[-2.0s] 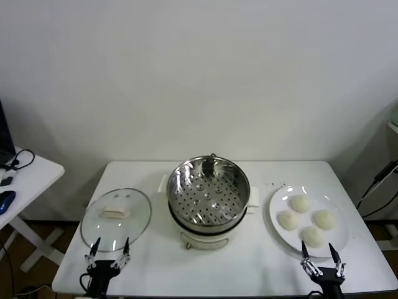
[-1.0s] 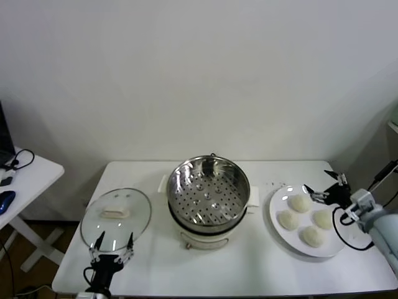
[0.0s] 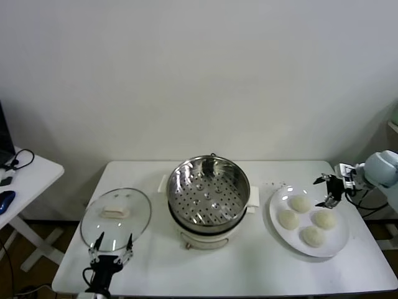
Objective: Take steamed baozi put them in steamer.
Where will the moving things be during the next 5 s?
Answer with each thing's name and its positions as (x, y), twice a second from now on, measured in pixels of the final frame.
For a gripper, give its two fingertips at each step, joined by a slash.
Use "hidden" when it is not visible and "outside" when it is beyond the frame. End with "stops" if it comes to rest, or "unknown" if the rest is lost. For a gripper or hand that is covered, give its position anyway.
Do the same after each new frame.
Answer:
white steamed baozi: (300, 203) (300, 203) (300, 203) (298, 199) (284, 179) (271, 159) (256, 145) (236, 157) (216, 168) (210, 174) (211, 177)
robot's right gripper: (312, 187)/(314, 209) (302, 190)/(308, 210) (298, 194)/(305, 214) (298, 196)/(304, 213) (300, 190)/(306, 206) (281, 151)/(291, 167) (233, 139)/(250, 153) (202, 156)/(221, 163) (199, 169)/(218, 173) (202, 175)/(221, 178) (204, 177)/(222, 180)

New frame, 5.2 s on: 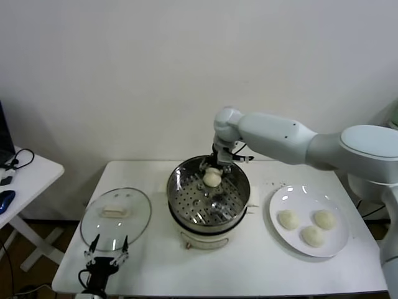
white steamed baozi: (289, 219) (289, 219) (289, 219) (289, 219) (289, 219) (289, 219) (289, 219) (289, 219) (284, 204) (280, 189) (261, 174)
robot's right gripper: (202, 175)/(222, 179) (207, 170)/(229, 176) (250, 172)/(271, 188) (287, 189)/(301, 211) (294, 199)/(303, 221) (292, 206)/(300, 228) (286, 210)/(293, 232) (288, 212)/(294, 232) (289, 209)/(295, 228) (285, 190)/(291, 209) (254, 159)/(259, 179)

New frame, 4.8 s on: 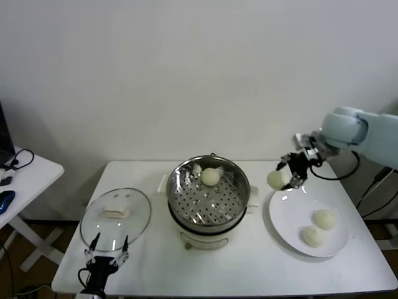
white steamed baozi: (277, 180) (236, 165) (206, 176) (191, 185) (188, 189) stops
robot's right gripper: (269, 166)/(275, 186) (228, 159)/(234, 179) (199, 171)/(205, 189) (189, 179)/(195, 197) (186, 181)/(193, 199) (202, 170)/(211, 192) (262, 170)/(273, 194) (297, 206)/(307, 231) (314, 225)/(324, 251) (319, 224)/(327, 249) (316, 222)/(323, 247)

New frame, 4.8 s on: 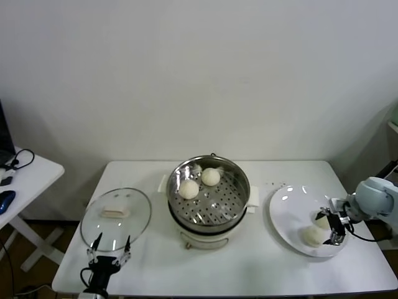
white steamed baozi: (313, 236) (313, 236) (313, 235) (313, 234) (306, 214) (279, 181) (246, 170) (226, 192) (210, 210) (208, 212) (206, 214)
robot's right gripper: (316, 221)/(323, 246) (314, 224)/(321, 248) (312, 225)/(318, 247) (311, 226)/(317, 244) (302, 205)/(310, 223) (274, 161)/(285, 178) (220, 167)/(239, 180) (204, 197)/(224, 205) (200, 211)/(220, 217) (195, 205)/(220, 213) (234, 176)/(259, 193)

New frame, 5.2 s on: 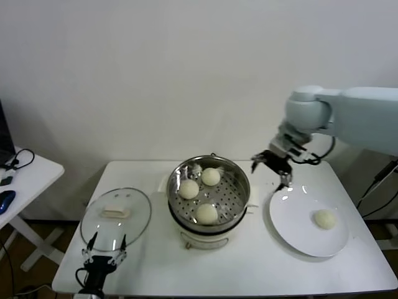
white steamed baozi: (325, 219) (325, 219) (325, 219) (325, 219) (325, 219) (324, 219) (323, 214) (307, 187) (261, 162) (239, 175) (229, 186)
robot's right gripper: (265, 174)/(286, 195) (310, 192)/(325, 215) (327, 206)/(340, 229) (329, 209)/(340, 232) (324, 210)/(334, 232) (323, 211)/(332, 230) (323, 205)/(330, 223) (302, 176)/(308, 194) (256, 155)/(262, 176) (234, 170)/(240, 190) (228, 179)/(234, 199)

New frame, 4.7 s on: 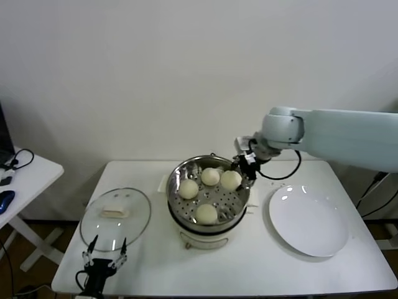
white steamed baozi: (231, 181) (227, 189) (226, 194) stops
robot's left gripper: (98, 235)/(125, 237) (97, 234)/(124, 237) (96, 234)/(123, 237) (95, 233)/(122, 236) (95, 230)/(123, 233) (96, 227)/(123, 230) (88, 217)/(115, 224) (80, 211)/(101, 221) (93, 212)/(105, 223) (101, 202)/(110, 214) (106, 196)/(113, 209)
robot's right gripper: (231, 175)/(237, 194) (227, 182)/(233, 201) (225, 182)/(231, 204) (225, 175)/(232, 199) (230, 151)/(229, 176) (245, 132)/(232, 154) (285, 138)/(262, 151) (307, 180)/(283, 184) (311, 199)/(288, 200) (314, 206)/(291, 205) (316, 206)/(293, 204)

